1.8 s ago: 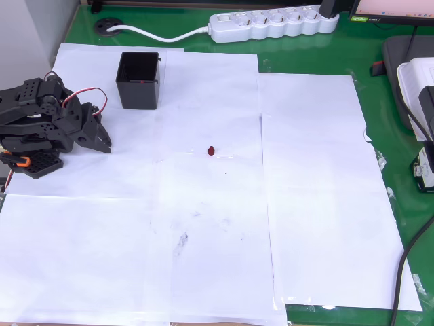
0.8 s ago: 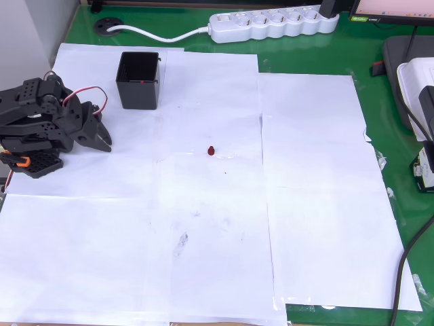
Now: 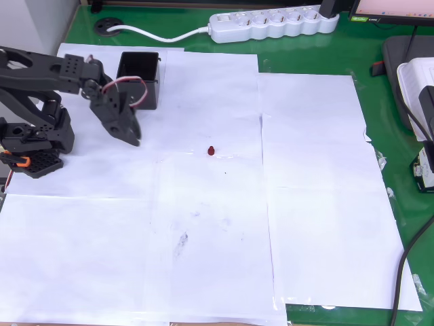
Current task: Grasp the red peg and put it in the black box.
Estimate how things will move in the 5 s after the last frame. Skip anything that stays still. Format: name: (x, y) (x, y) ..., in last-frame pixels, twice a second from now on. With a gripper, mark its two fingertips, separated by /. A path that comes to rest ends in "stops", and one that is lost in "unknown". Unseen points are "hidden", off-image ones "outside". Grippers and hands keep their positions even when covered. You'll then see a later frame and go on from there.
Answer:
black robot gripper: (138, 145)/(140, 139) (158, 163)/(159, 156) (164, 157)/(165, 151) (174, 154)/(174, 147) (191, 157)/(191, 150) (198, 154)/(198, 147) (199, 154)/(200, 143) (202, 156)/(203, 134) (206, 156)/(205, 132) (209, 157)/(207, 130) (212, 160)/(209, 131)

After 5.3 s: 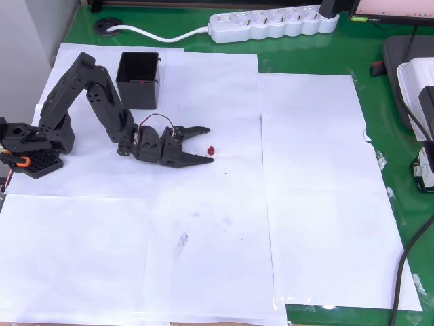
red peg: (211, 151) (211, 151) (211, 152) (220, 121) (236, 67) (187, 14) (148, 32) (141, 53) hidden hidden hidden
black robot gripper: (213, 160)/(210, 130) (213, 159)/(210, 130) (213, 159)/(212, 143) (222, 126)/(222, 118) (238, 71)/(237, 65) (187, 20)/(186, 13) (147, 38)/(147, 32) (137, 62)/(139, 54) (136, 70)/(139, 59) stops

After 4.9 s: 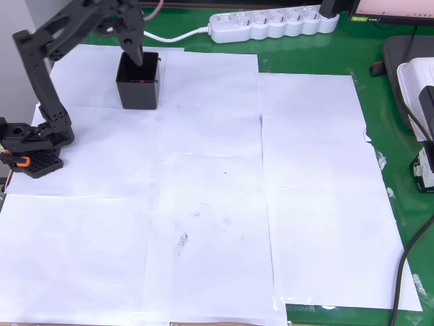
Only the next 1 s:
black robot gripper: (140, 65)/(142, 54) (130, 101)/(130, 92) (108, 151)/(109, 145)

